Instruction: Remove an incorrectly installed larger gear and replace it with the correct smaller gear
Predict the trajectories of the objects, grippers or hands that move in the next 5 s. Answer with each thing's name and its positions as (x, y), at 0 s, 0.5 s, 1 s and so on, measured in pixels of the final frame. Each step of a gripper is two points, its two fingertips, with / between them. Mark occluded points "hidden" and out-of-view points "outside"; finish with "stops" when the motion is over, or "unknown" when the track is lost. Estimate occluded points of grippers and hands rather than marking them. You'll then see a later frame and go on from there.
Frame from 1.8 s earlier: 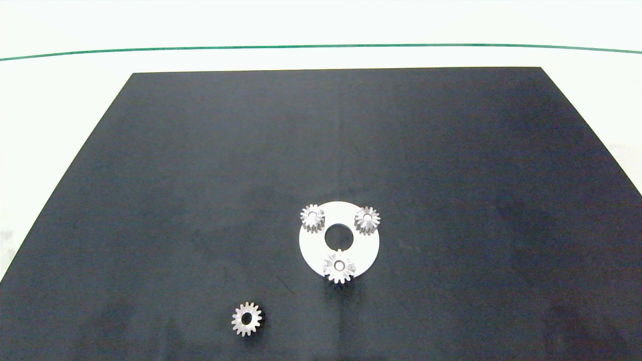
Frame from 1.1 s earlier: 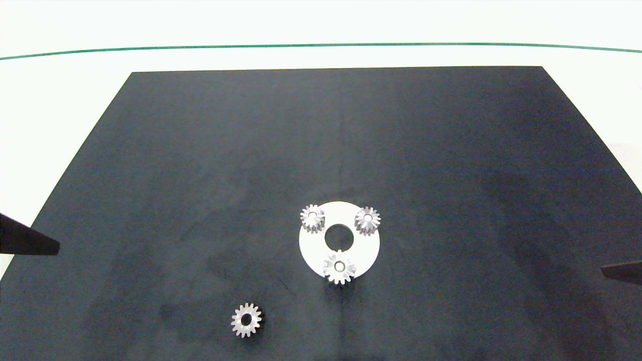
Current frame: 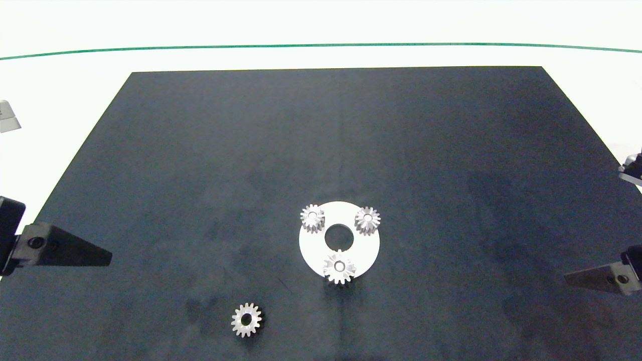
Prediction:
robot's left gripper: (19, 262)/(108, 260) outside/(83, 264) outside/(46, 263) outside/(27, 259) outside/(21, 260) outside/(17, 262) outside/(15, 262) outside/(10, 266) outside/(6, 266) stops
robot's right gripper: (575, 275)/(641, 257) (520, 266)/(580, 236) (435, 312)/(490, 258) (383, 312)/(429, 248) (351, 302)/(388, 239) (336, 291)/(370, 232) (327, 293)/(358, 234) (324, 291)/(350, 242) (329, 285)/(350, 247) (329, 280)/(346, 250) (336, 279)/(347, 257)

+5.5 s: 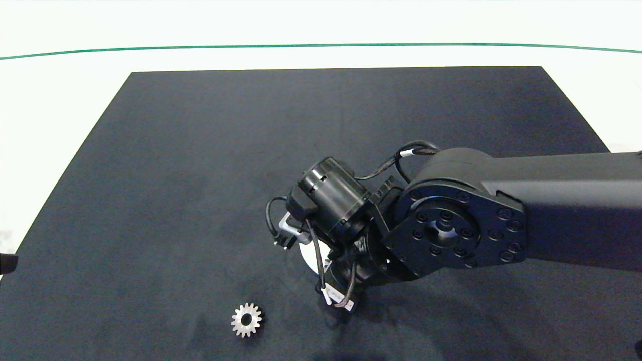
large silver gear: (339, 265) (343, 258) (383, 272) (433, 295) (453, 304) (459, 307) (464, 310) stops
robot's left gripper: outside/(3, 266) outside outside outside outside/(0, 269) outside/(2, 270) outside/(5, 270) outside/(10, 268) outside/(56, 268) (60, 246)/(142, 230) (116, 278)/(194, 270)
robot's right gripper: (335, 271)/(343, 258) (337, 260)/(341, 255) (372, 265)/(373, 263) (432, 296)/(433, 294) (457, 304)/(458, 302) (462, 308)/(464, 306) (445, 332)/(483, 283) (448, 326)/(488, 277) (471, 294)/(520, 256) (517, 249)/(581, 226) (542, 244)/(599, 224)

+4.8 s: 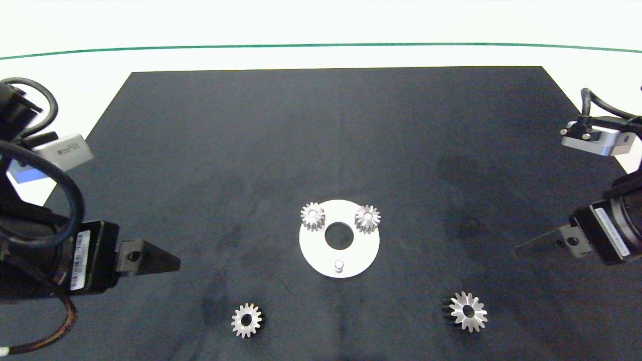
robot's left gripper: (88, 274)/(172, 264) (137, 299)/(212, 302) (177, 297)/(250, 306) (194, 304)/(263, 315) (198, 314)/(265, 324) (200, 318)/(266, 329) (210, 314)/(272, 323) (214, 318)/(266, 323) (221, 319)/(263, 324) (226, 321)/(258, 324) (229, 322)/(257, 325)
robot's right gripper: (515, 247)/(573, 229) (556, 239)/(614, 220) (558, 241)/(617, 221) (557, 243)/(615, 221) (557, 247)/(614, 224) stops

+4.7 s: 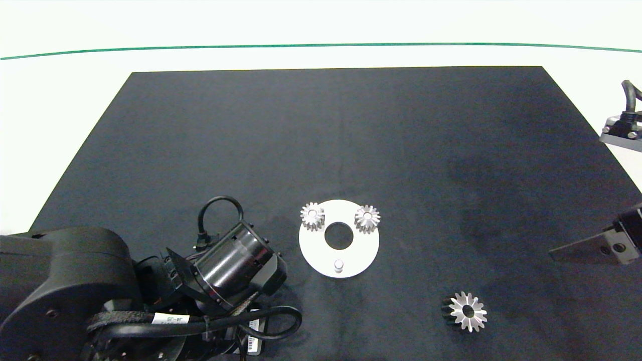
robot's left gripper: (227, 321)/(258, 325) (231, 322)/(254, 324) (235, 323)/(249, 324) (238, 317)/(246, 318) (261, 296)/(269, 298) (301, 274)/(308, 277) (329, 271)/(337, 274) (346, 266)/(353, 269) (339, 264)/(346, 267) stops
robot's right gripper: (555, 250)/(611, 226) (555, 251)/(611, 226) (555, 251)/(610, 226) (562, 242)/(620, 221) (591, 234)/outside (620, 218)/outside (631, 217)/outside (634, 218)/outside (632, 218)/outside stops

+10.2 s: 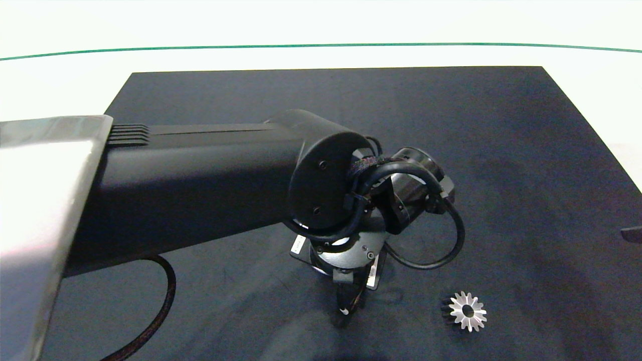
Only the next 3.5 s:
robot's left gripper: (333, 258)/(339, 261) (332, 260)/(339, 263) (334, 260)/(341, 263) (333, 261)/(340, 264) (308, 250)/(367, 276) (308, 248)/(367, 274) (248, 231)/(313, 244) (69, 222)/(164, 219)

